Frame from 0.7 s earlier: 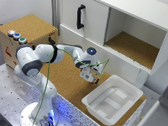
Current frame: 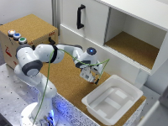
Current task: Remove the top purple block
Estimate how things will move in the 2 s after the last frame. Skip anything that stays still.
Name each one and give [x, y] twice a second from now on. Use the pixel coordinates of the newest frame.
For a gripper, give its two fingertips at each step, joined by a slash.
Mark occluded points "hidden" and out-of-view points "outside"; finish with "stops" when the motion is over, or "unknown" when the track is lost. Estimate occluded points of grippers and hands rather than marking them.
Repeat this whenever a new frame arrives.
gripper: [96, 74]/[88, 69] [96, 71]/[87, 68] [95, 71]/[87, 67] [95, 72]/[91, 70] [93, 72]/[93, 72]

